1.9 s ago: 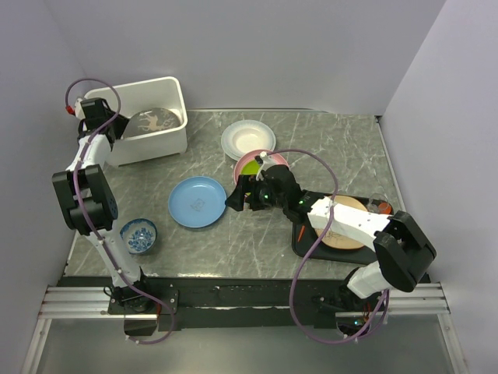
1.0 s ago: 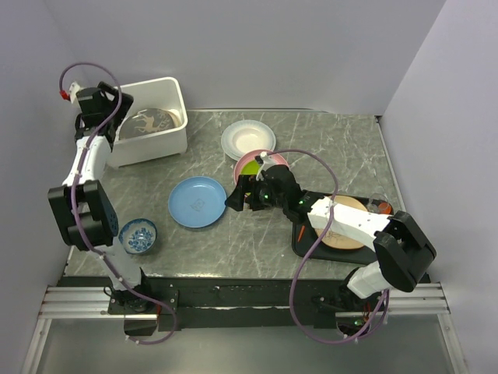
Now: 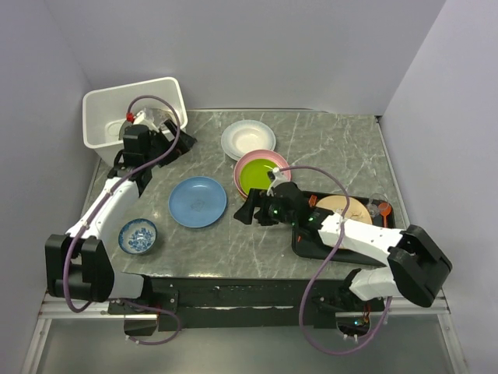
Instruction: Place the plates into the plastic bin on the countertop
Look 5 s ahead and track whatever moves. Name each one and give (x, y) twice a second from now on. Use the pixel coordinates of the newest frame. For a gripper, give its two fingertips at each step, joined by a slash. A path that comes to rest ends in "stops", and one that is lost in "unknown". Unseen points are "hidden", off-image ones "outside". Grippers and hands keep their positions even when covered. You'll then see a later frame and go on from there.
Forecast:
blue plate: (198, 202) (198, 202) (198, 202) (196, 204) (198, 207) (214, 192) (229, 182) (229, 179) (225, 176) (225, 172) (224, 162)
robot's left gripper: (177, 151)/(195, 140) (172, 166)/(192, 155) (168, 172)/(188, 161) (167, 176)/(187, 165) (165, 175)/(186, 164) (171, 179)/(191, 171) (198, 180)/(212, 178) (210, 184)/(211, 184) (202, 182)/(204, 182) (203, 179)/(205, 178) (206, 171)/(208, 170)
robot's right gripper: (235, 215)/(254, 215) (219, 211)/(238, 212) (212, 208)/(230, 209) (219, 208)/(225, 209) (224, 207)/(224, 207) (242, 195)/(242, 195) (259, 186)/(259, 186) (254, 184)/(257, 185) (239, 181)/(256, 187) (246, 180)/(264, 186) (259, 187)/(278, 192)

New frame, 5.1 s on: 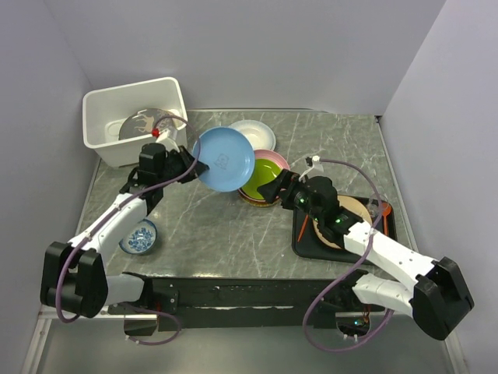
blue plate: (223, 159) (209, 137) (187, 114) (181, 110) (164, 106) (152, 105) (150, 109) (139, 109) (135, 113) (132, 115) (137, 122)
robot's left gripper: (205, 167)/(207, 167) (192, 148)/(194, 147) (174, 129)/(175, 127) (170, 125)/(171, 123) (152, 122)/(153, 120) (139, 121)/(140, 119) (140, 125)/(141, 123) (126, 125)/(127, 122) (120, 131)/(121, 129) (124, 129)/(125, 127) (121, 129)/(129, 113)
robot's right gripper: (259, 188)/(278, 192) (251, 196)/(270, 200) (255, 203)/(273, 207) (262, 203)/(281, 207) (254, 202)/(273, 206) (254, 203)/(273, 206) (257, 201)/(276, 204) (251, 205)/(271, 208) (250, 203)/(269, 205) stops

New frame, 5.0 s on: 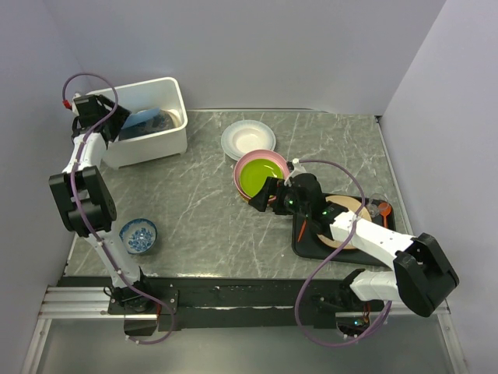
robot's left gripper: (120, 129)/(129, 112) (113, 132)/(124, 111) (112, 110)/(127, 89) (163, 111)/(184, 97) (210, 140)/(231, 134) (225, 172)/(245, 167) (231, 180)/(251, 176) (232, 180)/(251, 176) (228, 182)/(249, 178) (226, 181)/(247, 176) (225, 180)/(245, 176)
robot's right gripper: (250, 201)/(269, 204) (250, 201)/(270, 203) (251, 201)/(271, 203) (267, 190)/(287, 196) (275, 188)/(296, 195) (271, 183)/(288, 189) (273, 179)/(285, 183) (276, 180)/(285, 184) (281, 182)/(281, 182) (283, 178)/(283, 178) (286, 177)/(286, 177)

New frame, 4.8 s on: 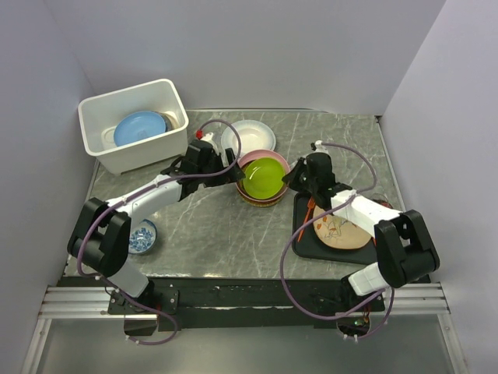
lime green plate: (264, 178) (269, 175) (268, 174) (265, 175) (266, 178) (266, 181) (263, 184) (252, 179) (243, 170) (230, 154) (196, 125)
robot's left gripper: (224, 180)/(244, 175) (229, 180)/(248, 176) (235, 179)/(252, 176) (241, 181)/(256, 178) (250, 181)/(255, 180) (252, 181)/(252, 181) (248, 186)/(248, 186) (234, 177)/(234, 177) (226, 178)/(227, 178) (219, 162)/(219, 162) (181, 131)/(181, 131)
robot's right gripper: (285, 178)/(285, 179) (290, 175)/(290, 176) (291, 175)/(291, 175) (288, 176)/(289, 176) (288, 177)/(289, 177) (288, 181)/(291, 183) (282, 176)/(297, 182) (277, 180)/(292, 187) (278, 186)/(294, 193) (283, 193)/(299, 200) (268, 188)/(284, 195)

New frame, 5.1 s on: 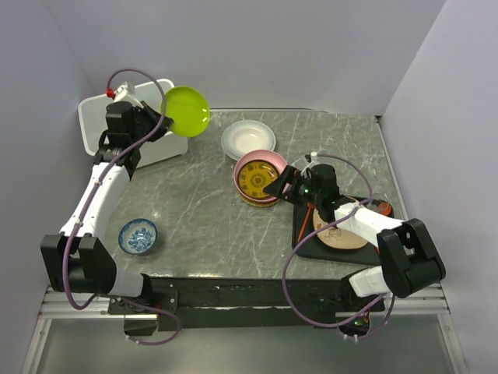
lime green plate: (185, 111) (172, 111) (156, 110) (137, 110) (137, 117) (136, 124) (137, 130) (139, 133) stops
robot's left gripper: (171, 120)/(172, 120) (155, 121)/(155, 121) (146, 119)/(146, 119) (129, 122)/(129, 122) (132, 130)/(133, 130) (133, 134)/(133, 133) (126, 133)/(133, 116) (120, 132)/(130, 111) (147, 123)/(161, 105) (190, 146)/(207, 134) (204, 165)/(222, 155)
robot's right gripper: (264, 189)/(280, 196) (263, 193)/(279, 198) (264, 198)/(281, 203) (252, 203)/(269, 207) (253, 205)/(270, 208) (252, 205)/(270, 208) (252, 204)/(269, 207) (252, 204)/(270, 207) (254, 200)/(272, 203) (263, 189)/(283, 194) (266, 179)/(286, 185)

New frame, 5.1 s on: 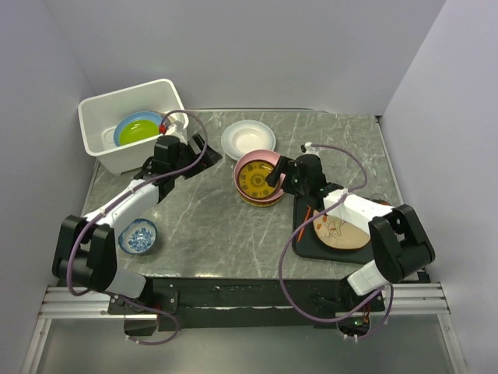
yellow patterned plate: (258, 179) (255, 179) (255, 179) (255, 179) (255, 179) (253, 179) (251, 178) (251, 176) (250, 173) (248, 172) (244, 174)
robot's left gripper: (203, 166)/(221, 156) (208, 171)/(225, 162) (211, 174)/(228, 165) (212, 176)/(229, 168) (214, 181)/(232, 172) (211, 180)/(229, 171) (210, 180)/(229, 172) (209, 180)/(227, 173) (216, 178)/(233, 174) (226, 181)/(241, 179) (236, 179)/(237, 179)
robot's right gripper: (267, 178)/(287, 185) (269, 176)/(287, 183) (273, 167)/(291, 174) (267, 175)/(283, 181) (265, 178)/(278, 183) (265, 181)/(265, 181) (271, 182)/(271, 182) (273, 180)/(273, 180) (270, 179)/(270, 179) (269, 174)/(269, 174) (263, 179)/(263, 179)

